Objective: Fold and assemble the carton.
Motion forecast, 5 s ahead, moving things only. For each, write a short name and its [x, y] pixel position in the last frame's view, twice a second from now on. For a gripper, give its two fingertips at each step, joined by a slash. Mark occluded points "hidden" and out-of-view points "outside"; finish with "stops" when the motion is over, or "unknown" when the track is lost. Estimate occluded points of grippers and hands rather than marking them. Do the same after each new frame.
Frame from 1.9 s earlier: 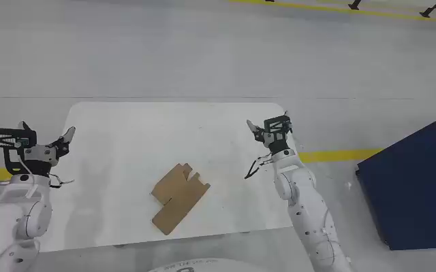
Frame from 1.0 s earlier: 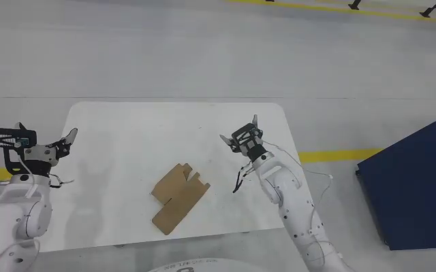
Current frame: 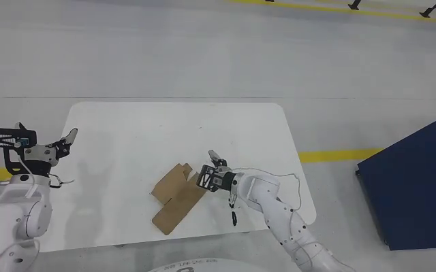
brown cardboard carton: [180, 198] [180, 198] [171, 204] [163, 210] [158, 213] [155, 215] [152, 217] stops
robot's left gripper: [20, 125]/[79, 130] [20, 125]/[79, 130] [20, 125]/[79, 130] [20, 125]/[79, 130] [20, 125]/[79, 130] [20, 125]/[79, 130] [73, 135]/[116, 168] [85, 153]/[122, 188] [74, 178]/[113, 209] [113, 229]/[113, 246] [135, 245]/[121, 259]
robot's right gripper: [196, 189]/[209, 153] [200, 179]/[217, 147] [188, 187]/[201, 154] [179, 195]/[192, 160] [175, 204]/[184, 167] [193, 174]/[215, 145] [204, 168]/[230, 141] stops

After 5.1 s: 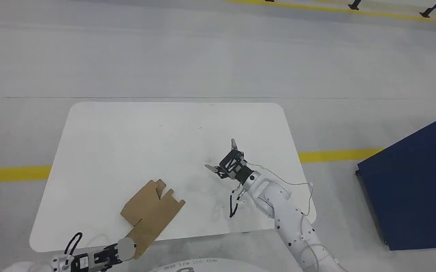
brown cardboard carton: [151, 218] [151, 216] [151, 215] [151, 214] [152, 195] [154, 176] [159, 175] [166, 179] [170, 181] [178, 170] [198, 146]
robot's left gripper: [135, 246]/[121, 261] [142, 246]/[134, 255] [143, 247]/[137, 254] [139, 244]/[139, 244] [138, 208]/[138, 209] [127, 179]/[128, 180] [137, 169]/[137, 169] [165, 188]/[165, 188] [166, 192]/[166, 193] [121, 165]/[140, 197] [79, 156]/[112, 202]
robot's right gripper: [204, 168]/[230, 141] [204, 168]/[230, 141] [204, 168]/[230, 141] [204, 168]/[230, 141] [204, 168]/[230, 141] [181, 177]/[199, 140] [187, 200]/[201, 156] [178, 205]/[188, 161] [175, 186]/[178, 174] [185, 174]/[185, 174] [201, 167]/[201, 167]

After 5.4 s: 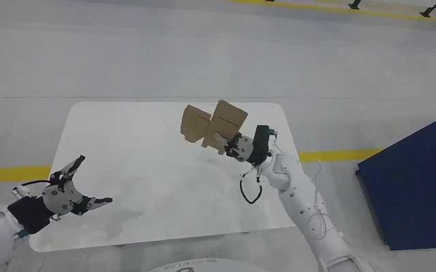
brown cardboard carton: [214, 127] [221, 120] [228, 110] [220, 109] [236, 105] [236, 91] [233, 86] [227, 93] [218, 102] [209, 111] [206, 117]
robot's right gripper: [213, 133]/[213, 133] [219, 126]/[219, 126] [227, 116]/[227, 116] [211, 127]/[211, 127] [245, 106]/[244, 106] [236, 93]/[235, 93] [234, 90]/[234, 90] [219, 95]/[219, 95] [222, 92]/[221, 92] [213, 114]/[213, 114] [210, 121]/[210, 120]

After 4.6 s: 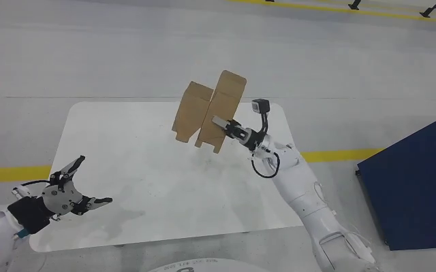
brown cardboard carton: [208, 113] [204, 119] [194, 134] [183, 157] [174, 173] [165, 189] [163, 190] [162, 186] [161, 180] [160, 175] [169, 155]
robot's left gripper: [79, 155]/[112, 202] [79, 156]/[112, 202] [94, 158]/[121, 197] [107, 162]/[126, 201] [122, 159]/[128, 211] [151, 164]/[149, 205] [157, 182]/[156, 191] [156, 181]/[156, 182] [147, 158]/[147, 159] [151, 165]/[151, 165] [157, 149]/[157, 149]
robot's right gripper: [212, 117]/[212, 117] [210, 120]/[210, 120] [192, 149]/[192, 149] [190, 161]/[190, 161] [180, 179]/[180, 179] [175, 190]/[175, 189] [176, 191]/[176, 191] [175, 196]/[176, 185] [185, 201]/[201, 157] stops

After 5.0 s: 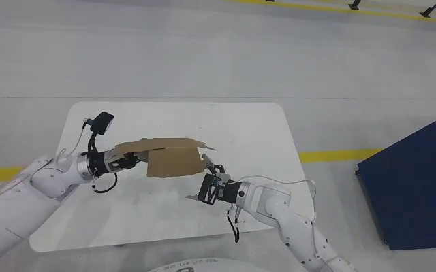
brown cardboard carton: [169, 155] [146, 118] [156, 127] [160, 134] [163, 140] [165, 146] [170, 144] [196, 126] [198, 124] [181, 142] [177, 150]
robot's left gripper: [157, 149]/[157, 149] [135, 123]/[135, 123] [144, 130]/[144, 130] [148, 134]/[148, 134] [149, 137]/[149, 137] [151, 140]/[151, 140] [155, 142]/[155, 143] [117, 121]/[120, 141] [102, 117]/[111, 154] [142, 136]/[149, 184] [161, 154]/[163, 181]
robot's right gripper: [186, 201]/[201, 157] [182, 197]/[197, 153] [179, 181]/[197, 140] [179, 174]/[197, 133] [183, 172]/[200, 130] [182, 180]/[190, 149] [188, 163]/[188, 163] [195, 155]/[195, 155] [197, 152]/[197, 152] [185, 169]/[185, 168] [181, 174]/[181, 174]

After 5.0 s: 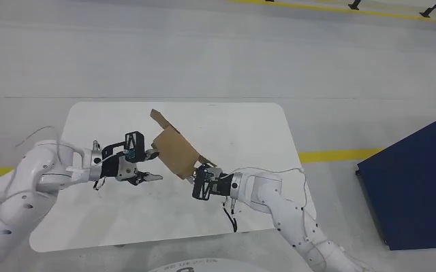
brown cardboard carton: [177, 150] [174, 150] [164, 153] [155, 149] [152, 143] [156, 147] [160, 150] [158, 146] [156, 142] [158, 157] [159, 168]
robot's left gripper: [161, 154]/[163, 181] [160, 146]/[162, 170] [168, 170]/[168, 171] [160, 163]/[160, 164] [159, 158]/[159, 158] [165, 161]/[165, 162] [170, 165]/[170, 166] [171, 166]/[171, 167] [162, 153]/[162, 153] [162, 168]/[161, 169] [164, 182]/[164, 183]
robot's right gripper: [181, 174]/[181, 174] [180, 176]/[180, 175] [181, 174]/[181, 174] [181, 180]/[187, 161] [187, 195]/[202, 150] [179, 191]/[197, 145] [178, 186]/[193, 140] [178, 184]/[194, 139] [182, 202]/[190, 152] [200, 155]/[222, 121] [191, 156]/[209, 121]

